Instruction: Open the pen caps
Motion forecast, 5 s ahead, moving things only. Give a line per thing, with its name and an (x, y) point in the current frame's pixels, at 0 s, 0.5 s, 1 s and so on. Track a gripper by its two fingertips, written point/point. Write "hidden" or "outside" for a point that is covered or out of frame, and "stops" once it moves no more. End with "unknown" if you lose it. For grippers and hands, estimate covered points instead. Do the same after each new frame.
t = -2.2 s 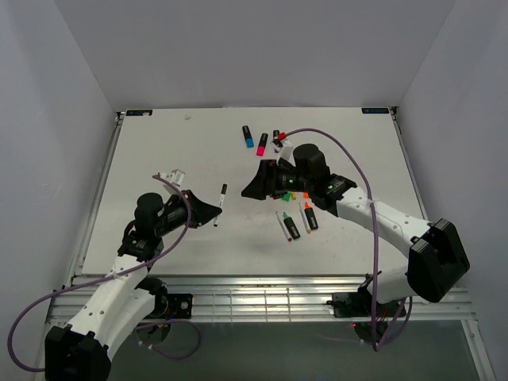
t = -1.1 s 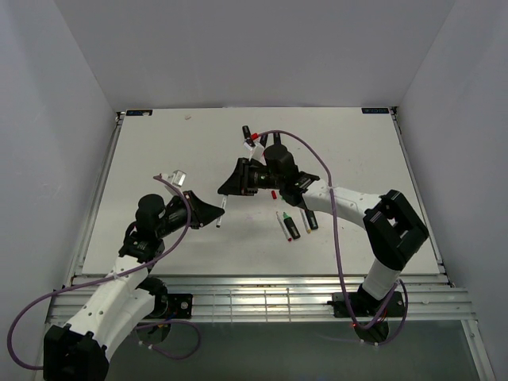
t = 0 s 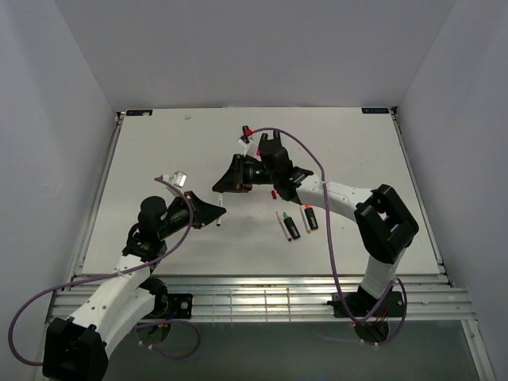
thin white pen: (220, 206) (236, 236) (259, 239) (269, 237) (281, 237) stops
robot's left gripper: (225, 210)/(225, 210) (240, 238)/(240, 238) (262, 242)/(263, 242) (271, 240)/(272, 239) (273, 237)/(279, 234) (269, 238)/(276, 234) (255, 213)/(266, 211) (245, 163)/(265, 162) (247, 137)/(270, 139) (250, 134)/(270, 140) (251, 137)/(268, 142)
robot's right gripper: (215, 186)/(216, 187) (238, 125)/(240, 125) (256, 189)/(258, 189) (265, 194)/(267, 194) (267, 198)/(269, 198) (266, 198)/(271, 197) (262, 190)/(272, 188) (286, 178)/(307, 176) (302, 199)/(325, 200) (299, 194)/(321, 195) (299, 197)/(320, 198)

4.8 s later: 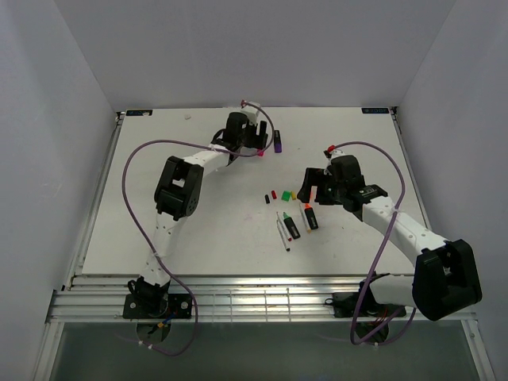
pink highlighter with black body: (262, 144) (262, 144) (262, 144) (262, 144) (261, 144) (258, 158) (266, 181) (260, 222) (254, 237) (253, 240) (252, 240)
pink highlighter cap: (260, 151) (260, 151) (260, 151) (260, 151) (260, 151) (252, 166) (257, 189) (250, 225) (242, 238) (240, 242) (240, 236)
robot's left gripper: (248, 134)/(265, 139) (252, 137)/(269, 142) (255, 137)/(272, 143) (259, 141)/(271, 145) (261, 142)/(267, 144) (257, 157)/(263, 159) (267, 176)/(274, 178) (264, 221)/(268, 220) (259, 237)/(261, 236) stops
robot's right gripper: (299, 195)/(320, 196) (298, 196)/(319, 197) (297, 197)/(318, 198) (298, 199)/(319, 200) (299, 199)/(320, 200) (298, 204)/(318, 205) (291, 213)/(310, 210) (272, 230)/(285, 216) (268, 245)/(276, 227) (262, 246)/(265, 234) (258, 249)/(258, 247)

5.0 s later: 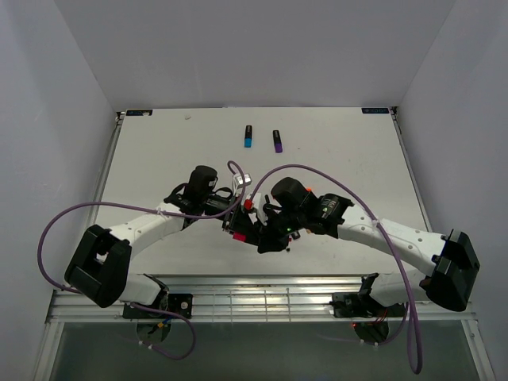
pink highlighter with black body: (252, 240) (260, 245) (253, 238) (246, 231) (239, 223) (237, 224) (235, 223) (236, 225) (241, 226) (248, 227) (255, 229)
pink highlighter cap: (240, 236) (248, 239) (242, 229) (235, 220) (229, 210) (227, 211) (226, 210) (228, 211) (224, 204) (219, 195) (214, 186)
robot's left gripper: (258, 239)/(259, 238) (245, 215)/(255, 216) (236, 218)/(241, 226) (229, 211)/(231, 220) (228, 206)/(228, 211) (228, 205)/(228, 208) (228, 204)/(227, 206) (230, 206)/(229, 208) (232, 208)/(232, 210) (230, 205)/(230, 206) (218, 182)/(218, 181)
robot's right gripper: (258, 249)/(259, 247) (264, 255)/(265, 252) (250, 243)/(251, 241) (239, 238)/(240, 236) (234, 236)/(235, 234) (232, 237)/(233, 236) (229, 236)/(230, 234) (226, 232)/(227, 231) (226, 232)/(227, 231) (227, 232)/(227, 231) (245, 230)/(247, 228)

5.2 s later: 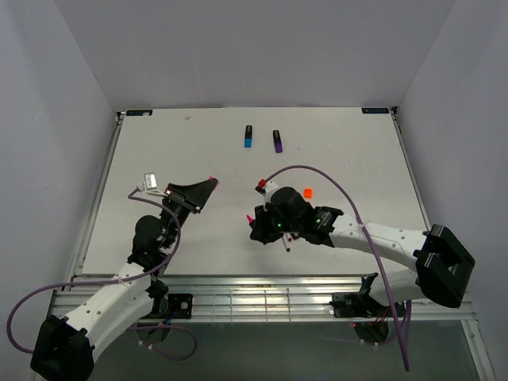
pink highlighter with black body: (257, 229) (268, 231) (275, 236) stops
pink highlighter cap: (213, 183) (242, 182) (253, 195) (258, 201) stops
robot's left gripper: (216, 180)/(216, 179) (246, 184)/(248, 183) (255, 198)/(258, 197) (259, 201)/(262, 200) (259, 199)/(265, 197) (250, 202)/(258, 199) (246, 197)/(254, 194) (241, 160)/(254, 159) (240, 143)/(254, 144) (237, 135)/(252, 138) (244, 137)/(249, 138)
robot's right gripper: (251, 235)/(254, 234) (265, 235)/(269, 234) (271, 242)/(274, 241) (271, 243)/(274, 243) (271, 242)/(274, 241) (269, 239)/(273, 238) (268, 238)/(275, 236) (262, 228)/(278, 224) (271, 203)/(290, 199) (287, 202)/(305, 199) (292, 200)/(311, 198)

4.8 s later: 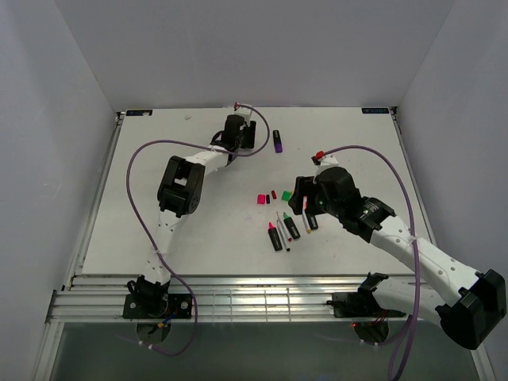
blue highlighter with black body: (248, 135) (246, 136) (245, 137) (241, 175) (237, 213) (237, 221) (239, 221) (239, 220) (243, 221) (251, 215) (256, 200)
blue highlighter cap: hidden hidden hidden hidden hidden hidden hidden hidden hidden (237, 215) (242, 195)
robot's left gripper: (239, 136)/(252, 138) (244, 139)/(250, 140) (241, 141)/(247, 143) (231, 193)/(234, 200) (230, 219)/(232, 227) (231, 221)/(233, 229) (233, 221)/(234, 228) (234, 221)/(235, 228) (227, 204)/(235, 217) (216, 194)/(228, 190) (226, 188)/(228, 185)
robot's right gripper: (290, 201)/(308, 199) (294, 199)/(312, 196) (284, 204)/(302, 197) (271, 226)/(277, 220) (263, 222)/(263, 223) (246, 213)/(247, 217) (242, 220)/(243, 223) (238, 229)/(238, 230) (239, 230)/(240, 231) (254, 225)/(255, 225) (253, 208)/(254, 208)

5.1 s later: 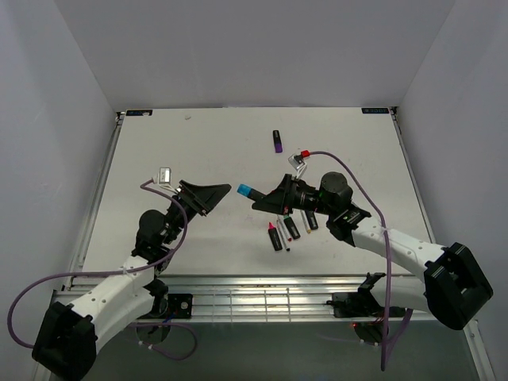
blue highlighter with black body: (257, 196) (256, 194) (256, 194) (257, 199) (259, 208) (264, 225) (270, 242) (270, 234) stops
blue highlighter cap: (244, 190) (242, 187) (243, 187) (245, 190) (248, 196) (242, 185) (236, 173) (243, 177) (245, 188) (248, 199) (249, 202)
robot's left gripper: (228, 187)/(230, 185) (237, 187)/(237, 185) (243, 184)/(243, 183) (246, 183)/(246, 182) (248, 191)/(248, 190) (252, 194)/(252, 193) (229, 169)/(230, 168) (244, 178)/(246, 176) (249, 198)/(251, 197) stops
robot's right gripper: (252, 205)/(253, 205) (250, 201)/(250, 202) (250, 203)/(250, 204) (249, 206)/(249, 206) (252, 206)/(254, 205) (254, 211)/(254, 211) (266, 250)/(266, 249) (265, 231)/(267, 230) (264, 233)/(267, 233) (263, 238)/(266, 238) (264, 233)/(267, 233)

